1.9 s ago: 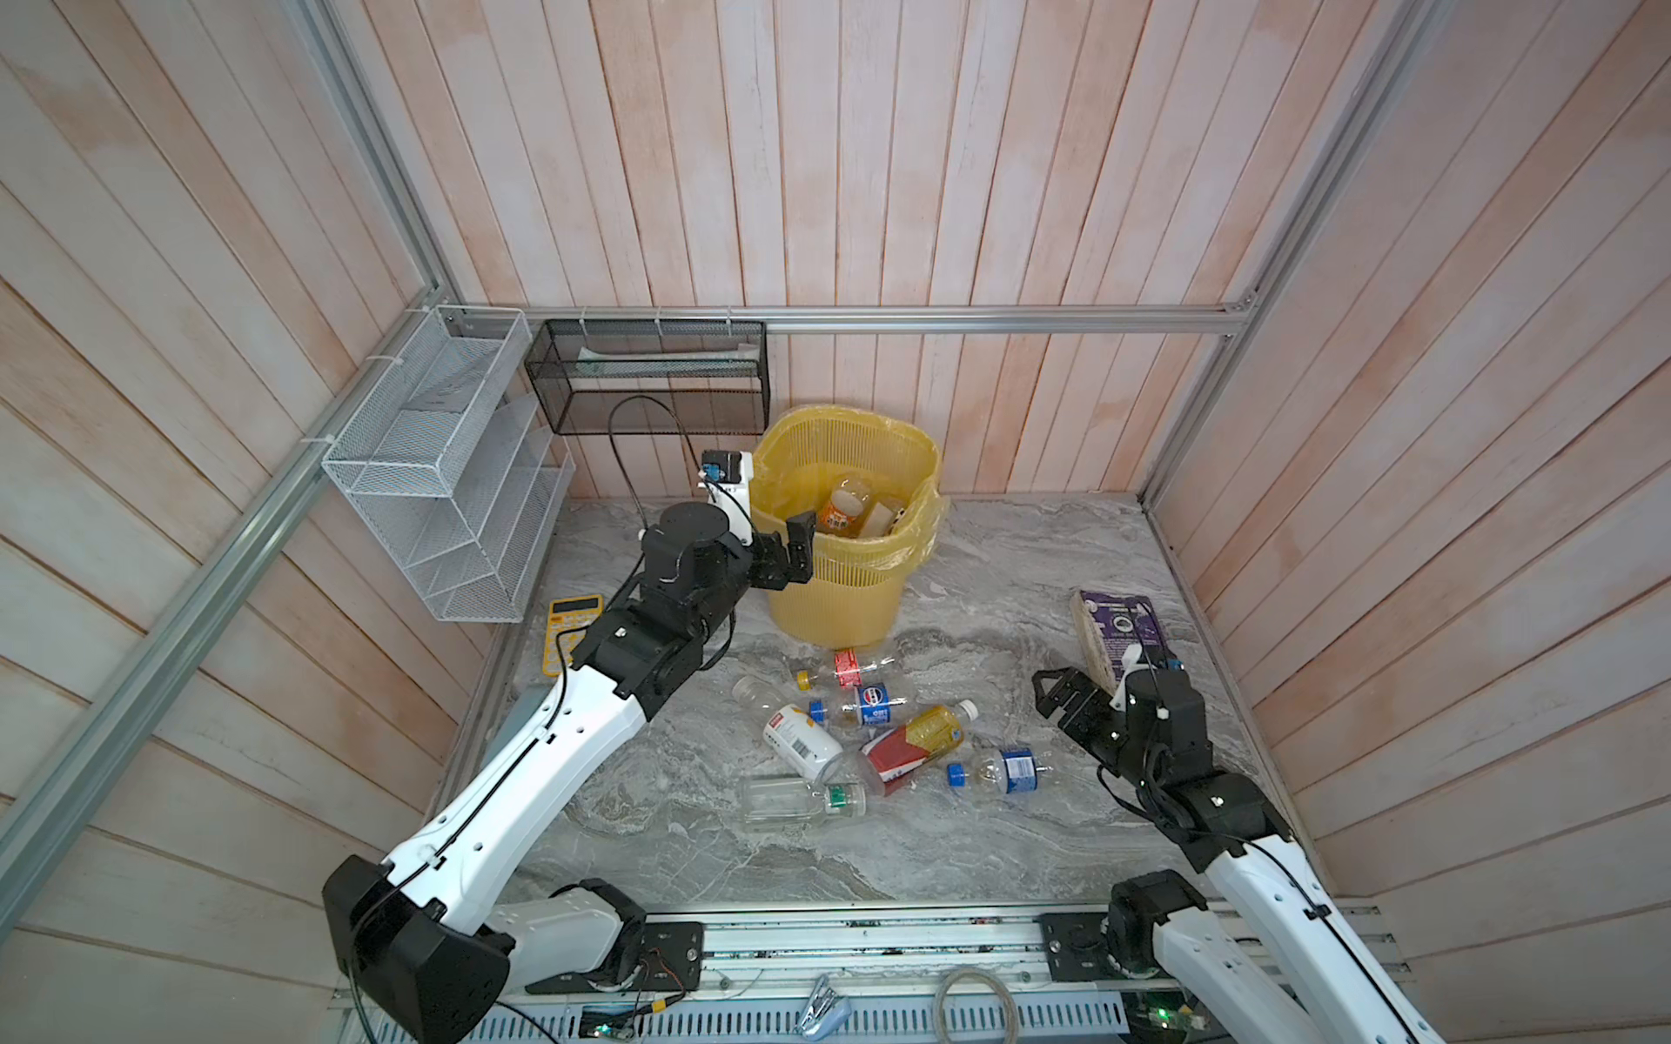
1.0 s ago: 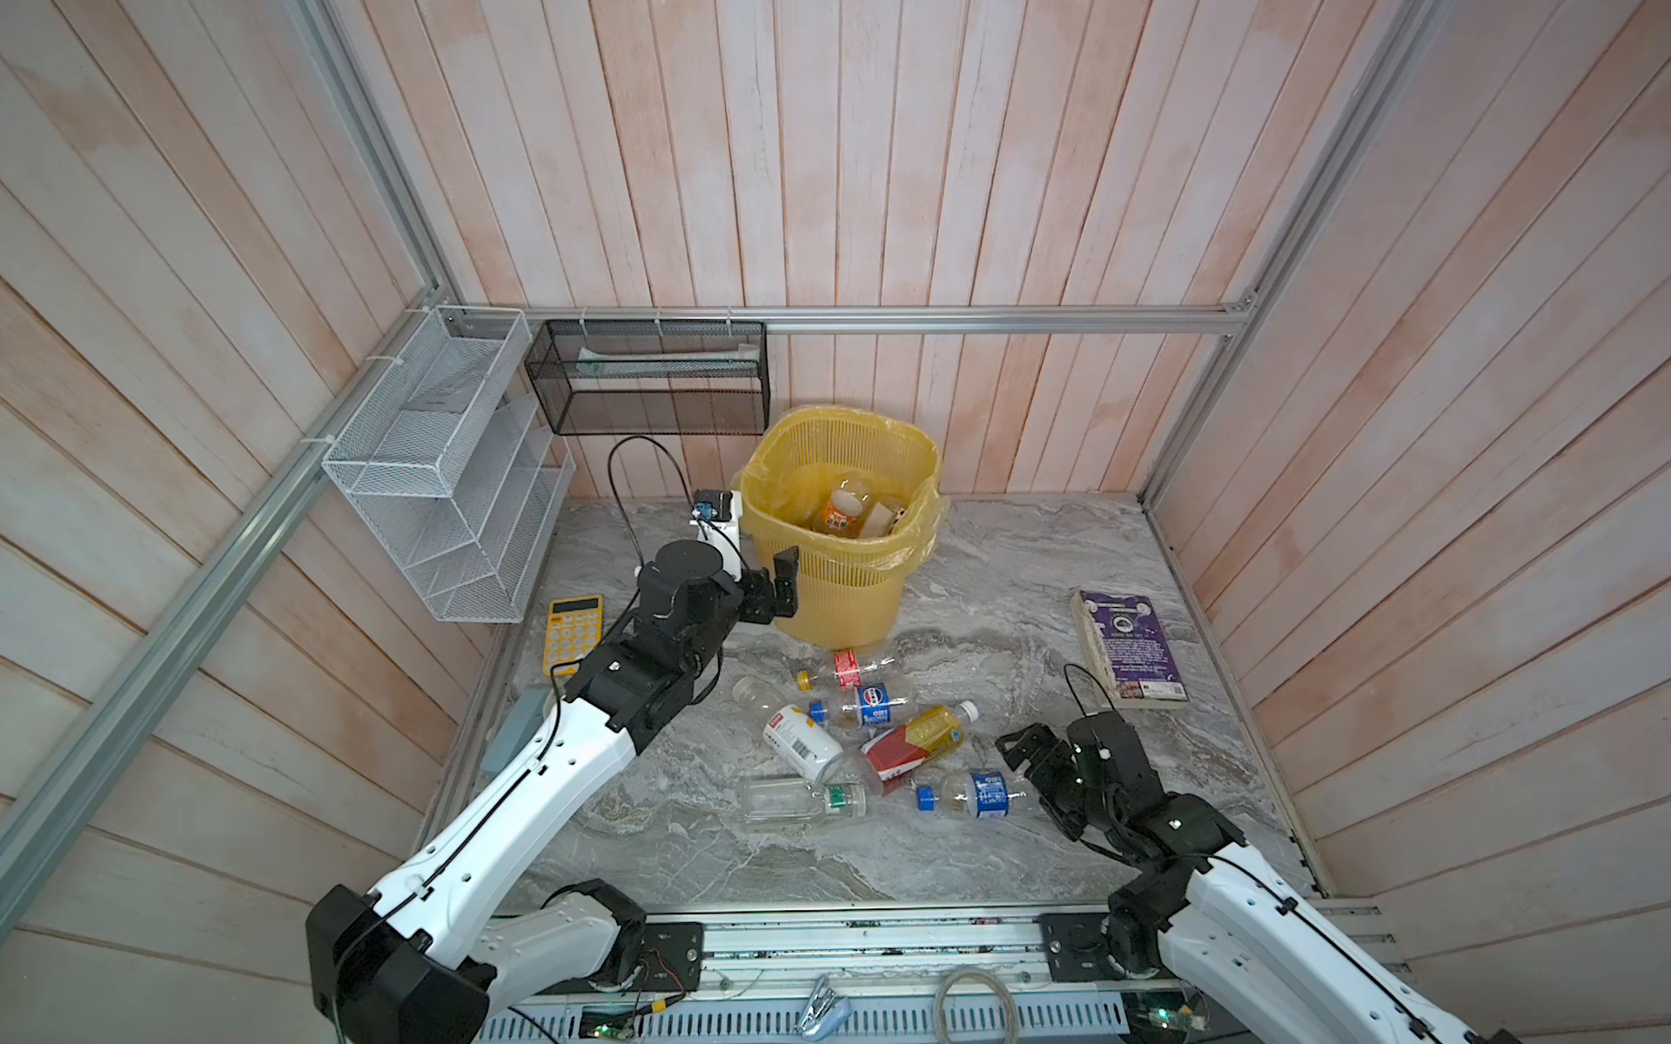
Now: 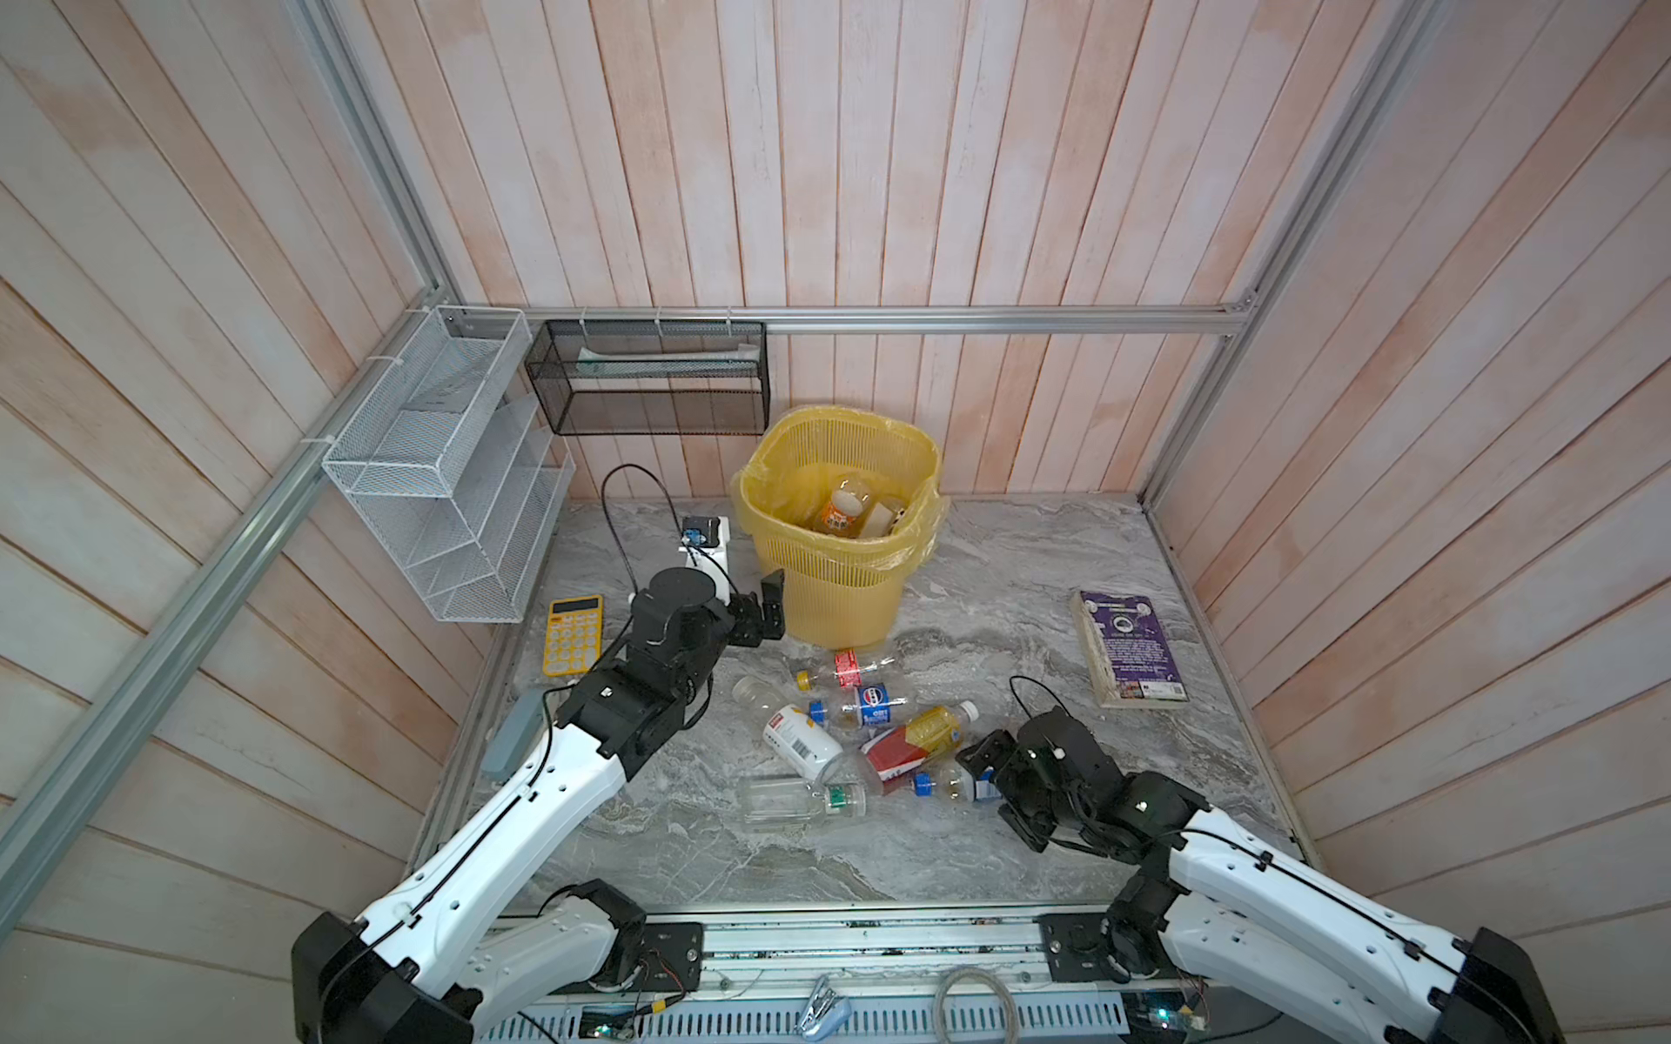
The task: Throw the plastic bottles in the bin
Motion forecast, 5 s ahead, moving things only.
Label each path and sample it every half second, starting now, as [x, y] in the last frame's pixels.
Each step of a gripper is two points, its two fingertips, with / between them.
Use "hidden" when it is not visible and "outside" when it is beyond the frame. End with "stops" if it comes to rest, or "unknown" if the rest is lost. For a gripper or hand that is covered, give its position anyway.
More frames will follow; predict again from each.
blue-label water bottle: [971, 783] [993, 785] [1053, 696] [1048, 491] [830, 496] stops
left gripper: [781, 572]/[762, 579] [777, 573]/[759, 581] [753, 582]/[734, 590] [721, 601]/[701, 609] [728, 621]/[705, 624] [728, 624]/[705, 626] [734, 641]/[709, 639] [739, 655]/[713, 650] stops
right gripper: [961, 757]/[992, 799] [985, 755]/[1012, 797] [1049, 668]/[1061, 718] [1042, 467]/[1043, 527] [875, 405]/[885, 452] [935, 402]/[945, 465] [925, 572]/[938, 621] [915, 710]/[932, 748] [906, 721]/[929, 757] [916, 725]/[937, 761] [937, 723]/[952, 762]

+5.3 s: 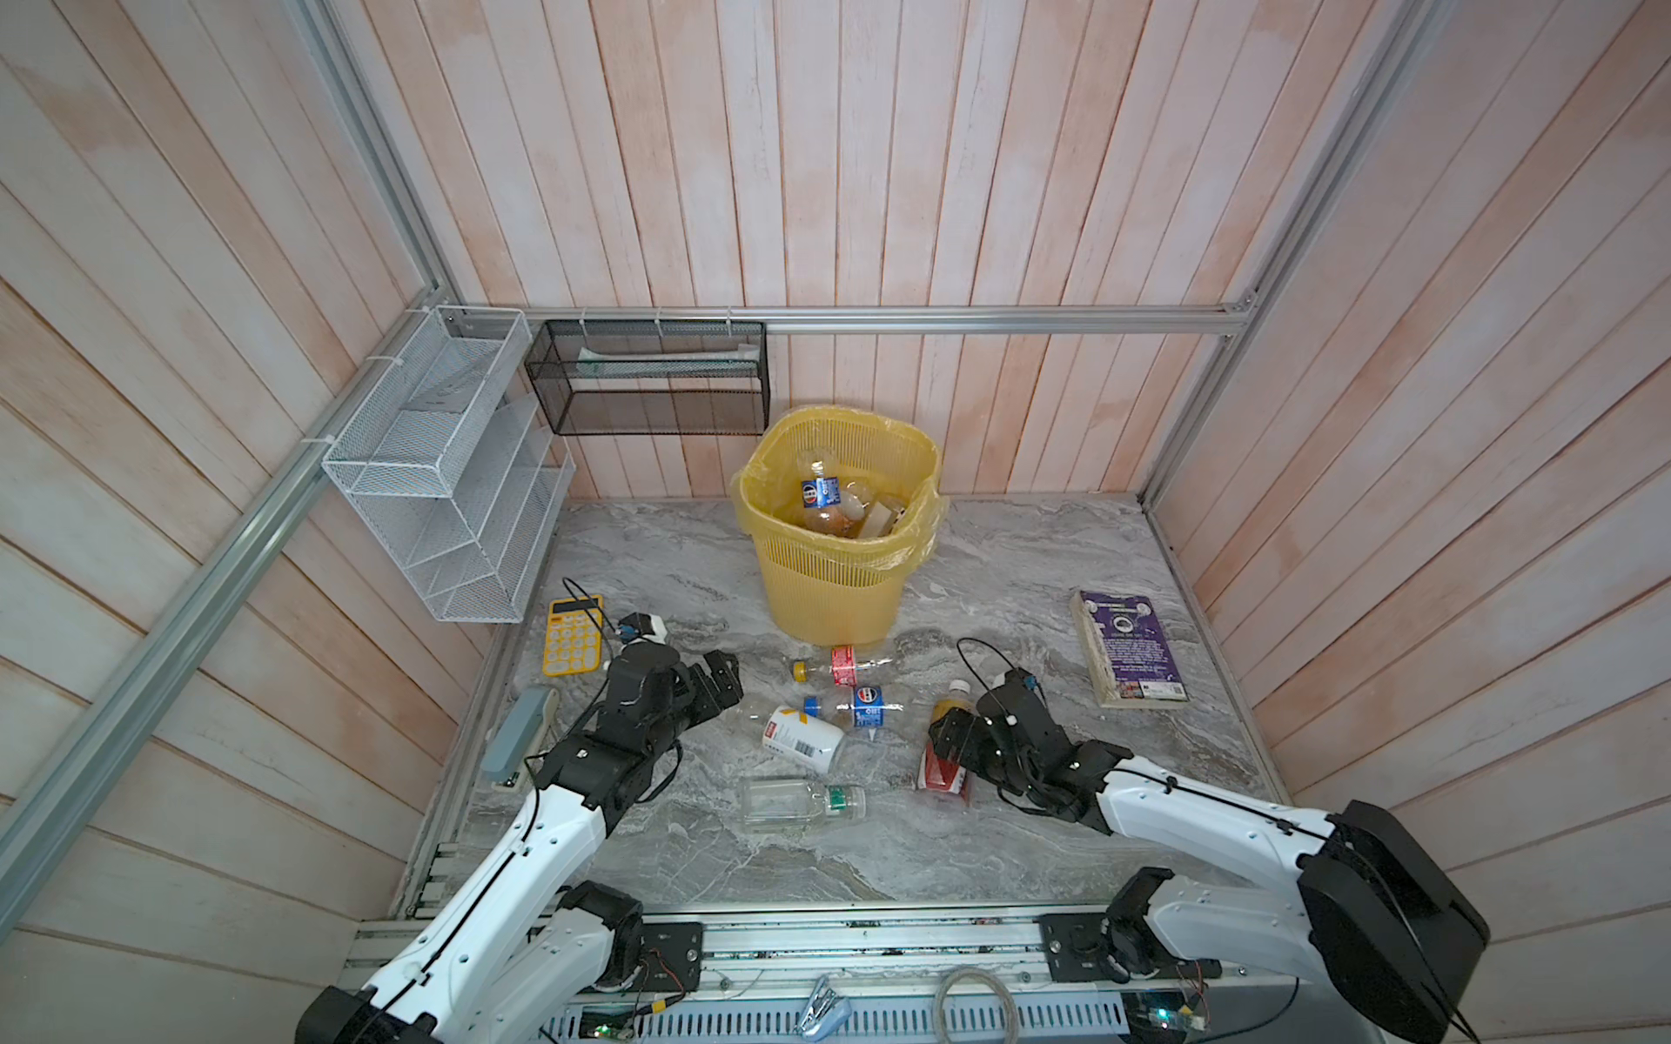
yellow drink bottle with red label: [945, 741] [999, 686] [1057, 592] [943, 371] [843, 517] stops
white-label bottle: [791, 731] [793, 733] [791, 736] [791, 736] [791, 736] [791, 736] [791, 736] [788, 736] [779, 736] [749, 728] [701, 600]
left gripper: [734, 658]/[708, 655] [734, 658]/[708, 655] [734, 658]/[708, 655] [741, 663]/[715, 655] [741, 666]/[715, 658] [776, 697]/[752, 675] [805, 725]/[782, 690] [804, 734]/[788, 697] [765, 741]/[784, 704] [731, 731]/[755, 686] [683, 616]/[700, 566]
right gripper: [932, 728]/[950, 765] [974, 666]/[990, 714] [1037, 569]/[1042, 634] [914, 355]/[922, 423] [909, 365]/[919, 425] [965, 494]/[970, 544] [1015, 600]/[1014, 641] [1034, 608]/[1029, 650] [1037, 614]/[1032, 653] stops

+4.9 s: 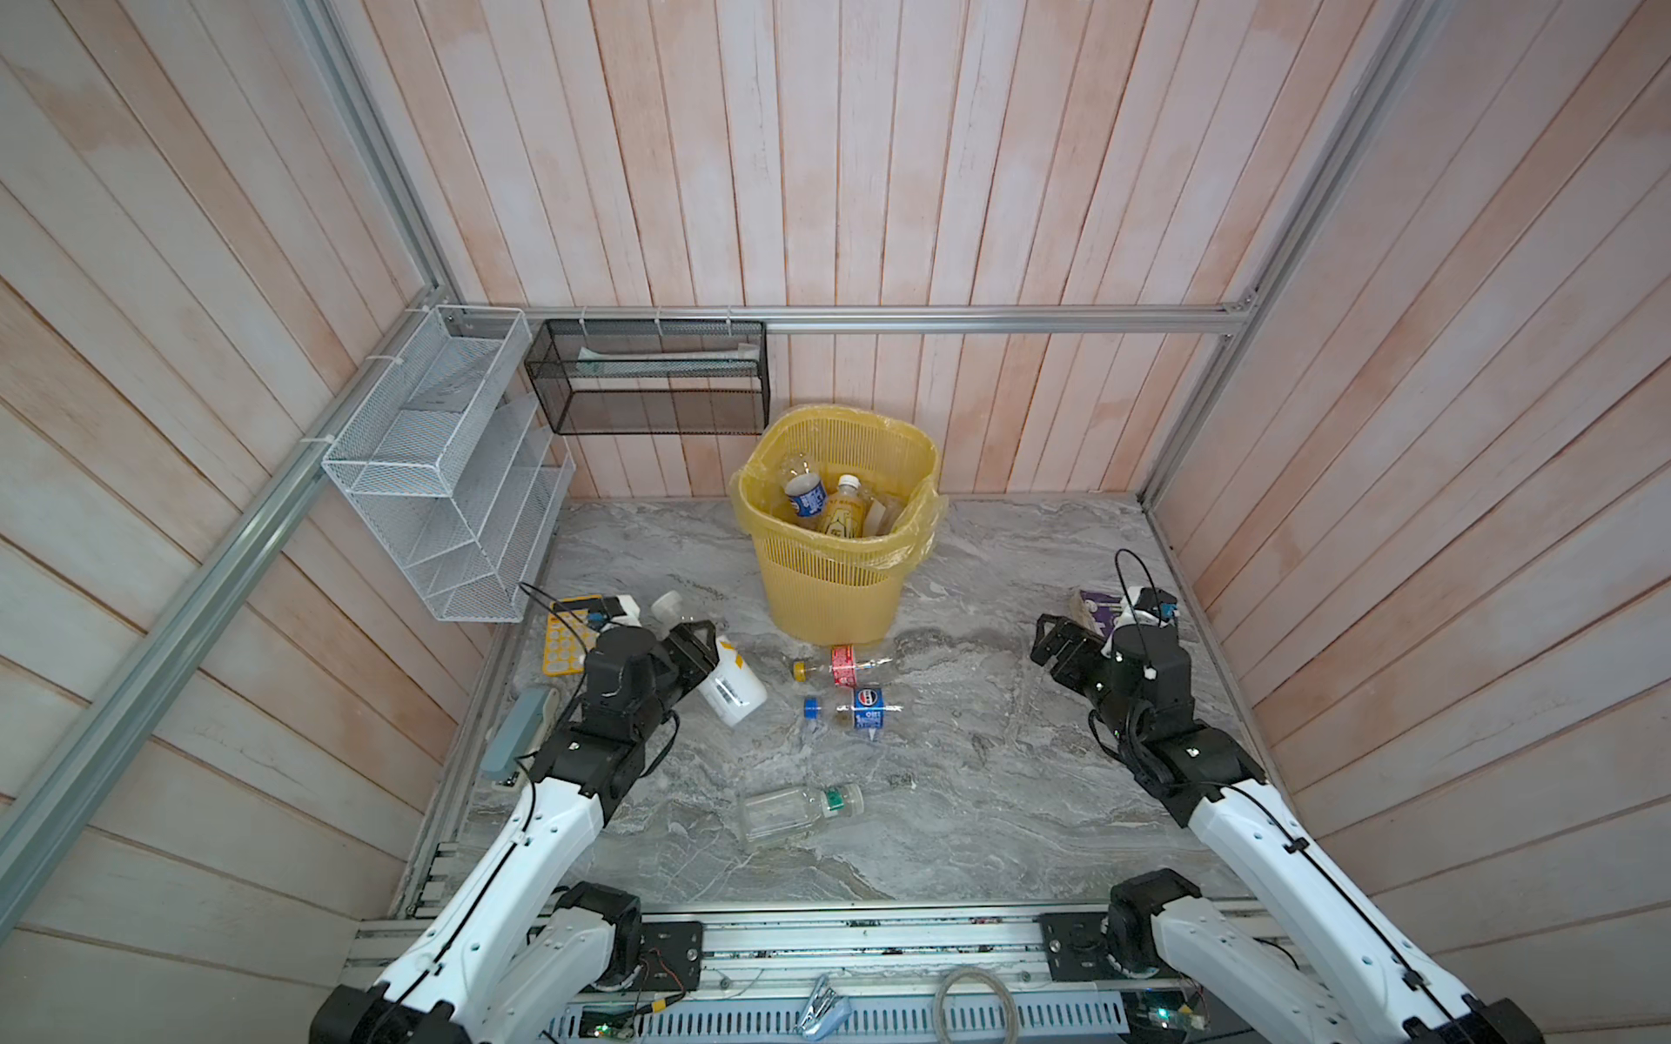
white-label bottle: [713, 663] [668, 428] [882, 509] stops
clear green-label bottle: [802, 812] [802, 812] [802, 812] [802, 812] [802, 812] [802, 812] [802, 812] [814, 770] [762, 572] [789, 415] [820, 472]
left gripper: [694, 676]/[710, 626] [653, 449]/[674, 399] [825, 444]/[802, 446] [854, 551]/[822, 556] [842, 746]/[858, 679] [816, 852]/[824, 777] [812, 856]/[815, 785] [824, 815]/[824, 751] [796, 569]/[739, 561] [840, 420]/[785, 422] [845, 422]/[807, 433]

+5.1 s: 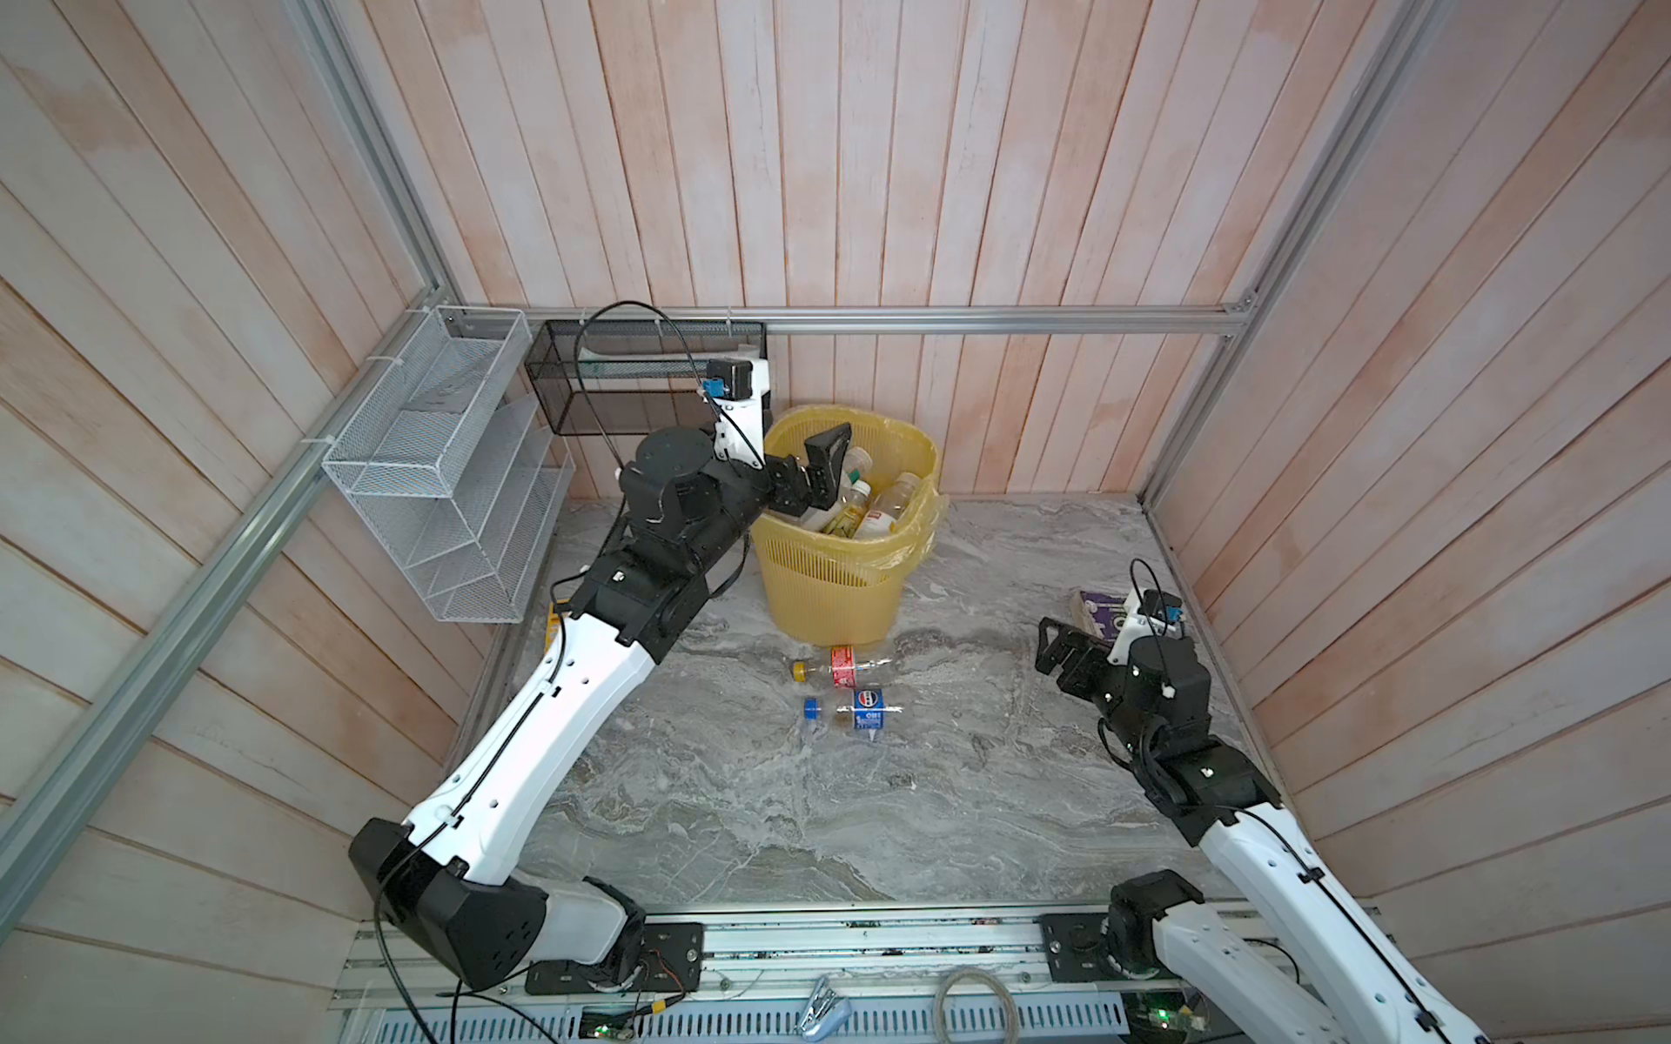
blue-capped Pepsi bottle: [856, 710] [856, 710] [856, 710] [856, 711] [855, 713] [868, 685] [893, 594] [884, 443] [799, 467] [826, 480] [839, 475]
left gripper: [846, 425]/[812, 438] [802, 499]/[773, 512] [732, 550]/[704, 561] [676, 583]/[648, 593] [675, 589]/[646, 599] [674, 601]/[646, 610] [676, 613]/[649, 620] [687, 622]/[656, 625] stops
right gripper: [1042, 621]/[1039, 668] [998, 639]/[1006, 681] [920, 662]/[929, 707] [853, 685]/[861, 734] [844, 694]/[851, 746] [862, 671]/[857, 714] [899, 592]/[873, 613] [892, 453]/[859, 457] [905, 421]/[913, 473] [907, 501]/[923, 555] [882, 653]/[907, 698]

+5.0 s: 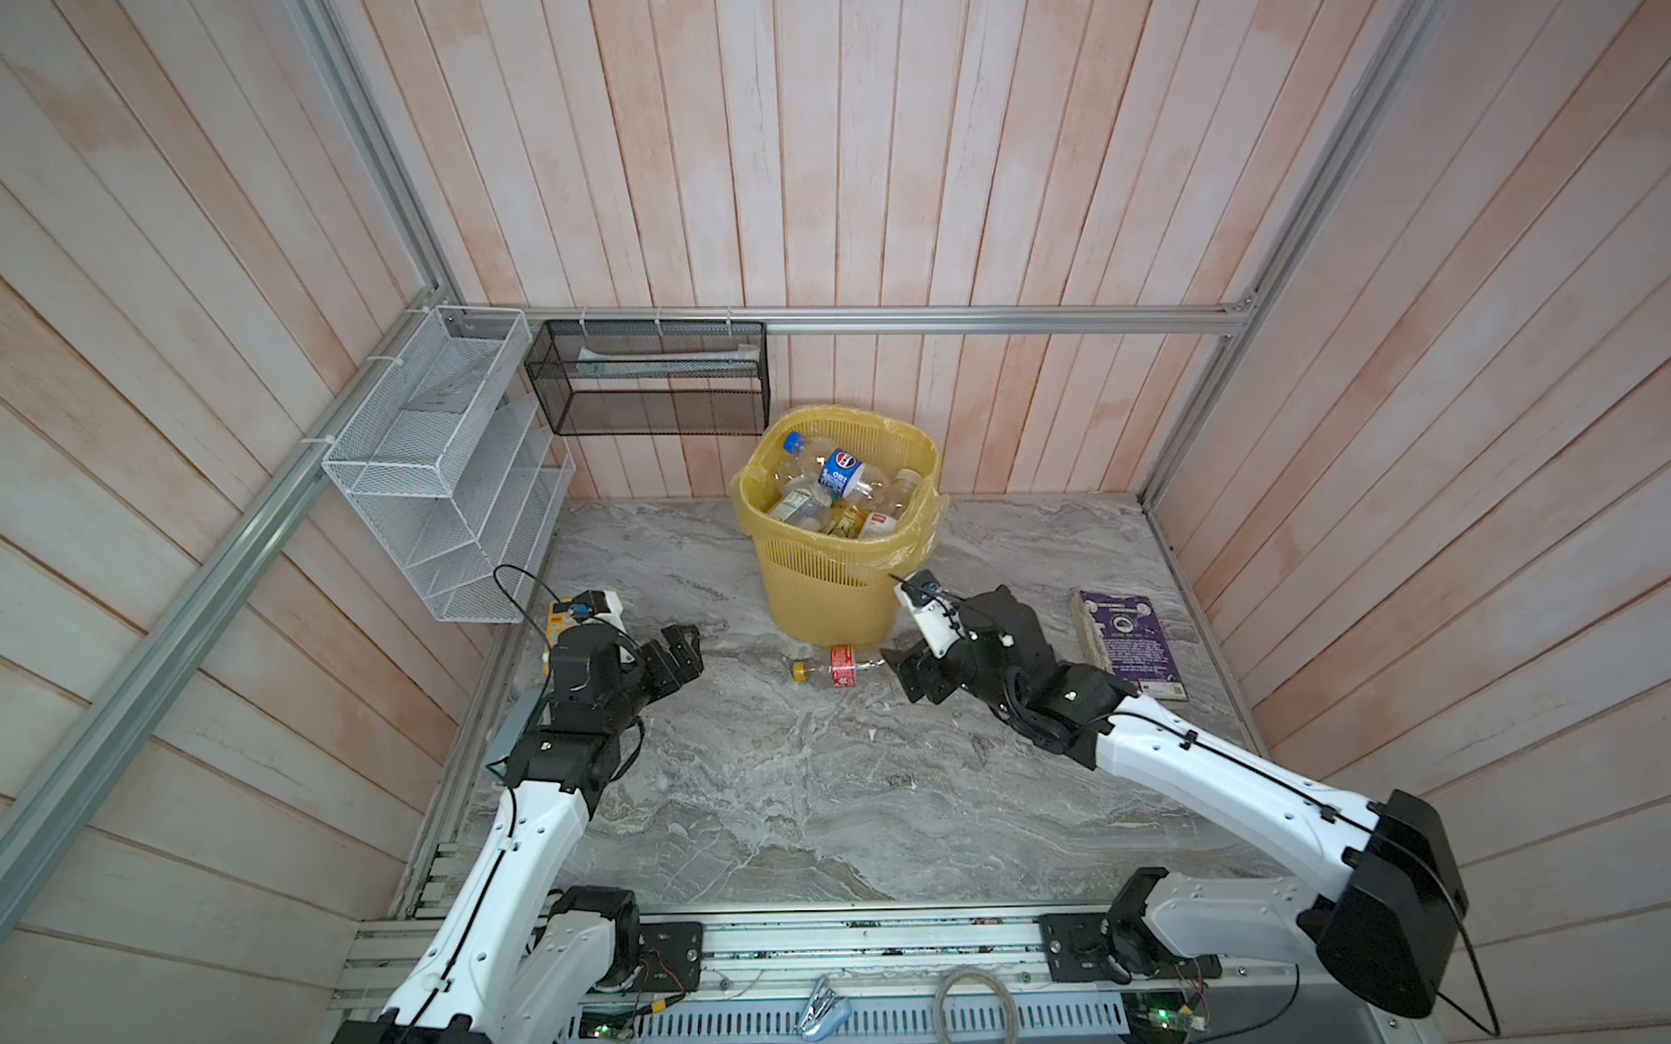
blue-capped Pepsi bottle: [838, 472] [851, 506] stops
red-label bottle with yellow cap: [841, 666] [841, 666] [840, 666] [838, 668] [849, 647] [953, 529] [901, 443] [818, 485] [798, 495] stops
left gripper: [694, 626]/[666, 629] [689, 626]/[661, 629] [689, 630]/[660, 632] [687, 631]/[658, 634] [680, 627]/[652, 634] [679, 620]/[648, 632] [682, 621]/[650, 632] [688, 625]/[654, 634] [687, 628]/[655, 634] [673, 634]/[650, 635] [653, 630]/[632, 638]
right gripper: [885, 652]/[911, 697] [835, 655]/[843, 713] [830, 649]/[831, 705] [835, 647]/[833, 705] [863, 637]/[848, 675] [986, 538]/[935, 555] [965, 449]/[930, 472] [933, 458]/[940, 512] [995, 538]/[1001, 592] [1050, 617]/[1044, 662] [1050, 627]/[1042, 671]

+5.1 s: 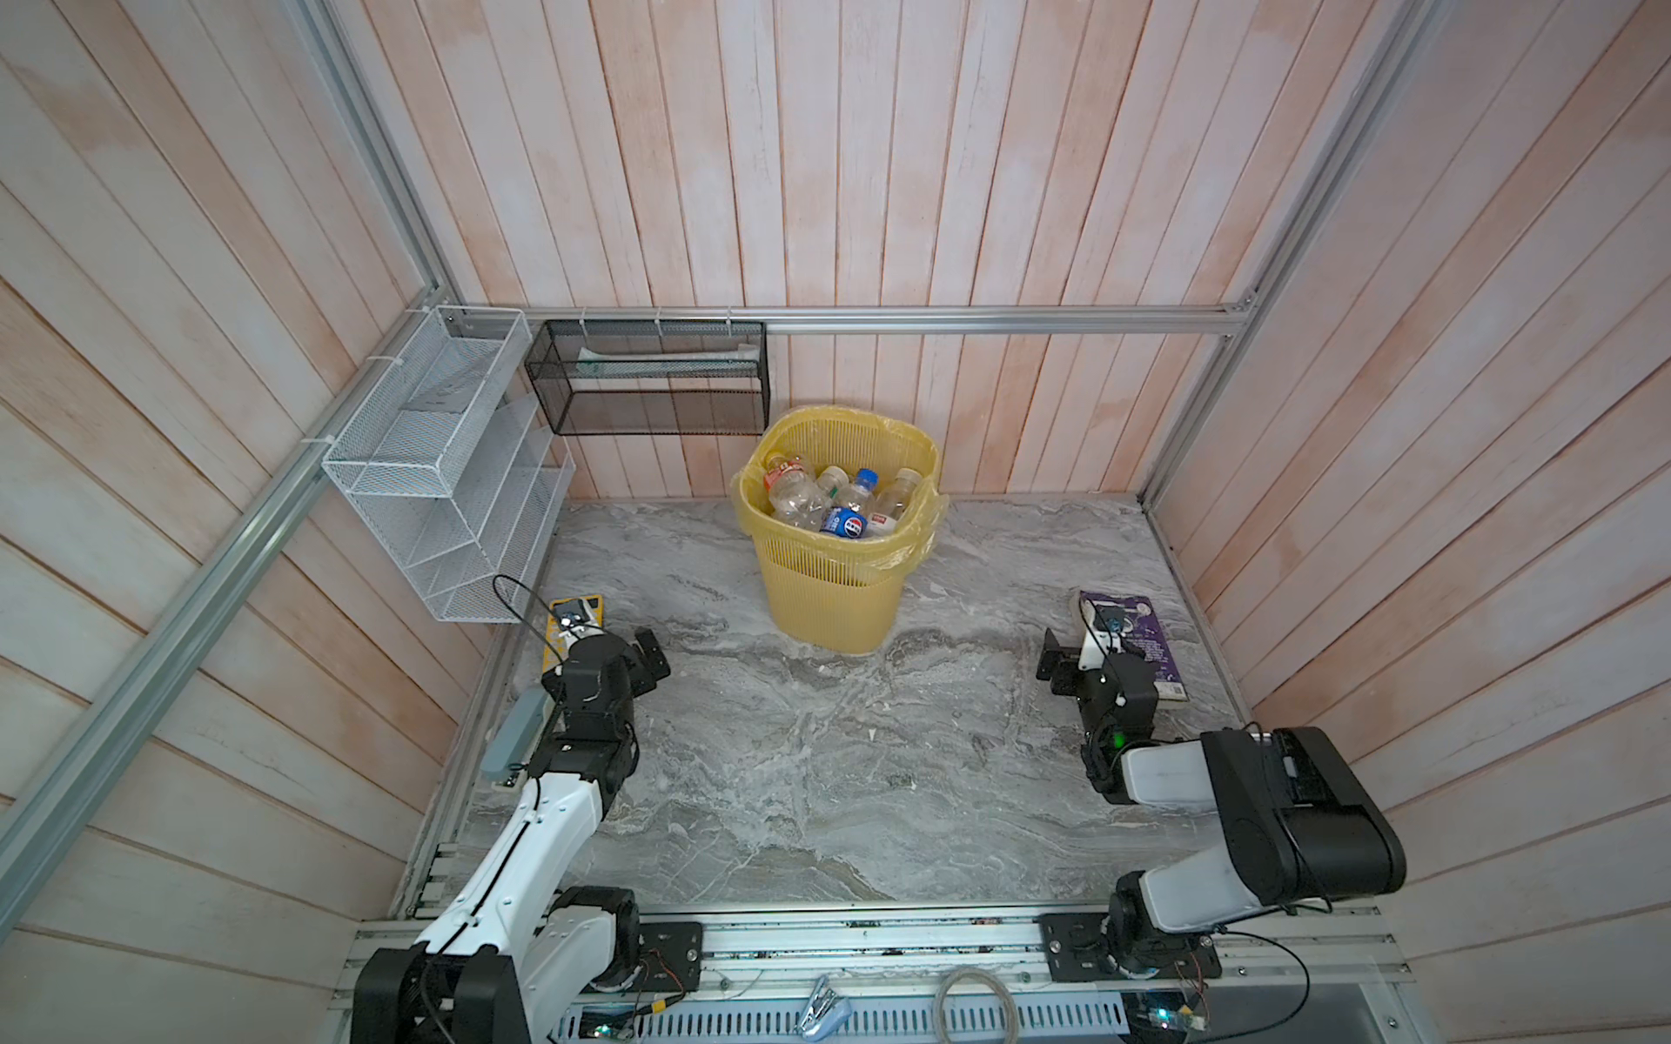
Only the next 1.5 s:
left gripper: [648, 629]/[627, 639] [638, 641]/[587, 652] [661, 625]/[602, 635] [663, 621]/[603, 632]
right gripper: [1050, 629]/[1042, 673] [1052, 627]/[1096, 639] stops

